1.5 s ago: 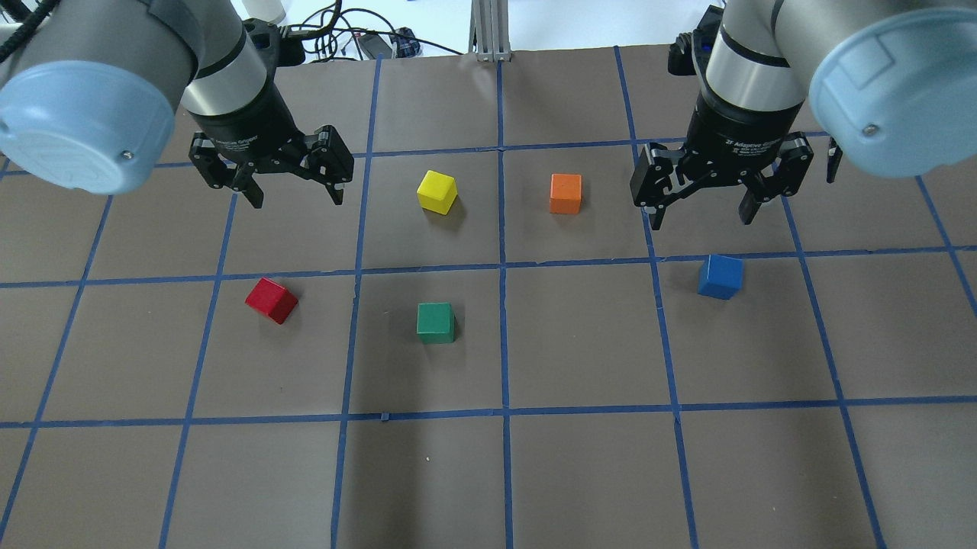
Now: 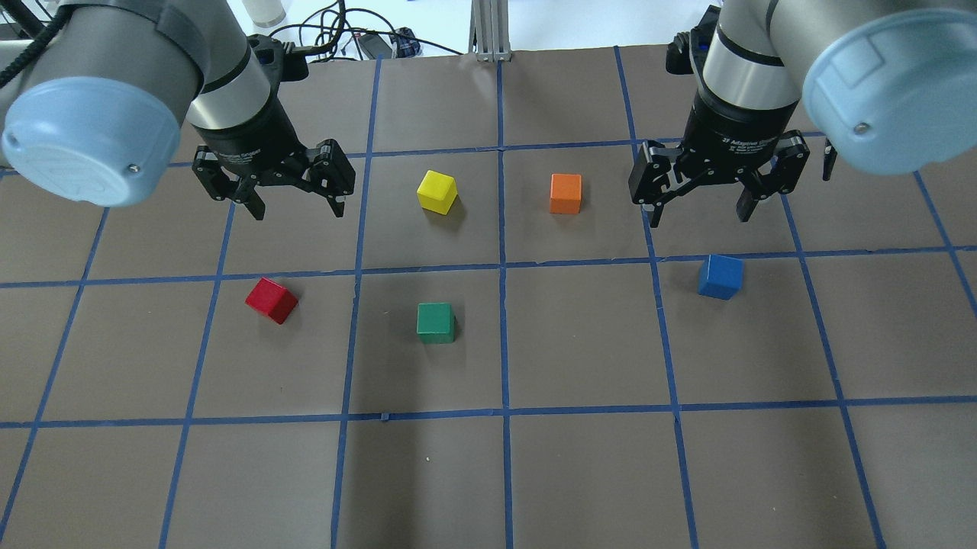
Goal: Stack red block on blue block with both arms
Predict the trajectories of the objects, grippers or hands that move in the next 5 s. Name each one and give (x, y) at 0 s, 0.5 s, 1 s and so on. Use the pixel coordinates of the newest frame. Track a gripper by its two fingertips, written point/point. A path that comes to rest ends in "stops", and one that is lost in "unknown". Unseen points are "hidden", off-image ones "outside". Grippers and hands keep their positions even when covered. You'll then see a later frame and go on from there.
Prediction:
robot's left gripper: (266, 214)/(339, 211) (265, 211)/(337, 208) (265, 208)/(337, 207) (268, 209)/(340, 208) (267, 209)/(339, 208) (267, 209)/(339, 209) (266, 209)/(338, 209) (265, 208)/(337, 209) (265, 209)/(337, 211) (263, 209)/(333, 216) (255, 218)/(320, 230)
robot's right gripper: (656, 220)/(737, 215) (654, 222)/(734, 217) (654, 221)/(735, 216) (653, 223)/(733, 218) (649, 220)/(728, 216) (643, 214)/(721, 211) stops

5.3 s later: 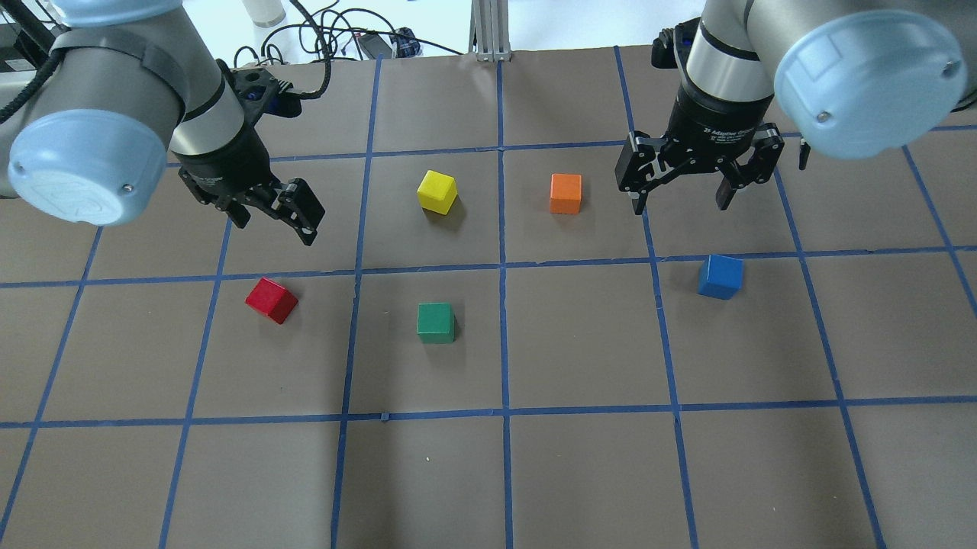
red block: (272, 300) (272, 300) (272, 300) (272, 300) (272, 300) (271, 300) (263, 292) (268, 265) (306, 228) (382, 235) (439, 251)
robot's left gripper: (248, 223)/(310, 239) (230, 234)/(284, 254) (218, 259)/(264, 287) (229, 276)/(268, 305) (241, 279)/(278, 307) (250, 291)/(283, 315) (250, 289)/(272, 305) (253, 263)/(278, 278) (292, 229)/(323, 237) (372, 241)/(407, 242) (425, 259)/(460, 258)

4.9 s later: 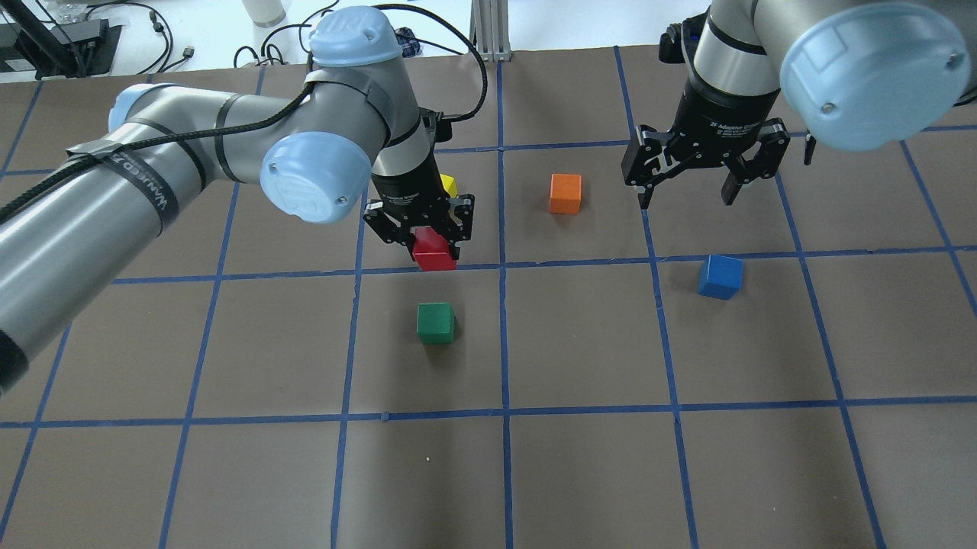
red block: (433, 249) (478, 266) (505, 283) (516, 293) stops
robot's left gripper: (419, 256)/(454, 255) (467, 273)/(501, 270) (493, 290)/(525, 288) (498, 298)/(534, 297) (488, 285)/(542, 283) (464, 247)/(522, 242) (393, 205)/(456, 203) (295, 187)/(362, 188) (227, 196)/(300, 200) (218, 199)/(292, 203) (220, 203)/(294, 207)
robot's right gripper: (646, 202)/(722, 199) (648, 203)/(723, 199) (648, 203)/(724, 199) (648, 202)/(724, 198) (649, 201)/(725, 197) (648, 202)/(724, 199) (642, 204)/(718, 202) (636, 210)/(711, 208) (608, 220)/(679, 219) (551, 235)/(615, 235) (507, 241)/(566, 245)

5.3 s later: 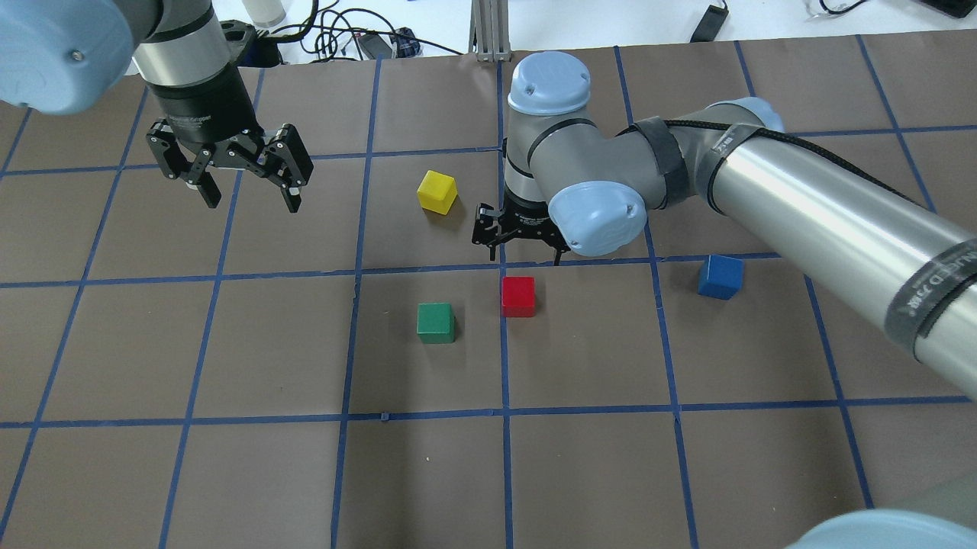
red block: (519, 296) (519, 296) (519, 296) (518, 295) (518, 285) (559, 238) (641, 197) (712, 193) (726, 219) (726, 236) (727, 244)
robot's left gripper: (220, 203)/(294, 207) (220, 204)/(294, 208) (223, 206)/(296, 210) (224, 207)/(297, 211) (226, 207)/(299, 211) (226, 206)/(298, 211) (228, 208)/(300, 212) (231, 210)/(303, 214) (236, 220)/(307, 223) stops
robot's right gripper: (499, 254)/(556, 259) (498, 270)/(554, 274) (497, 285)/(550, 288) (506, 294)/(542, 296) (502, 286)/(534, 289) (539, 232)/(574, 235) (627, 188)/(664, 192) (697, 186)/(733, 194) (709, 212)/(745, 221) (709, 227)/(743, 237) (711, 237)/(745, 247)

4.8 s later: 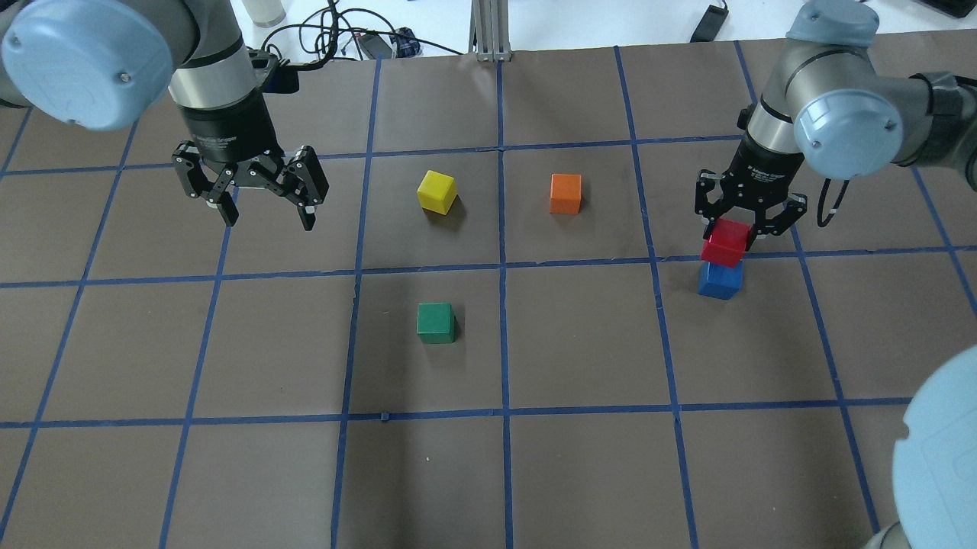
robot's left gripper: (237, 222)/(308, 226) (238, 222)/(308, 226) (238, 223)/(308, 226) (238, 224)/(309, 228) (239, 226)/(310, 230) (239, 227)/(310, 230) (239, 221)/(310, 225) (244, 199)/(317, 197) (276, 202)/(354, 199) (282, 213)/(359, 215) (252, 198)/(327, 198)
robot's right gripper: (710, 234)/(744, 244) (712, 238)/(747, 248) (712, 239)/(747, 249) (712, 243)/(746, 253) (715, 246)/(751, 255) (711, 245)/(756, 256) (717, 211)/(776, 224) (712, 154)/(785, 159) (657, 156)/(735, 155) (642, 184)/(722, 185) (645, 186)/(728, 188)

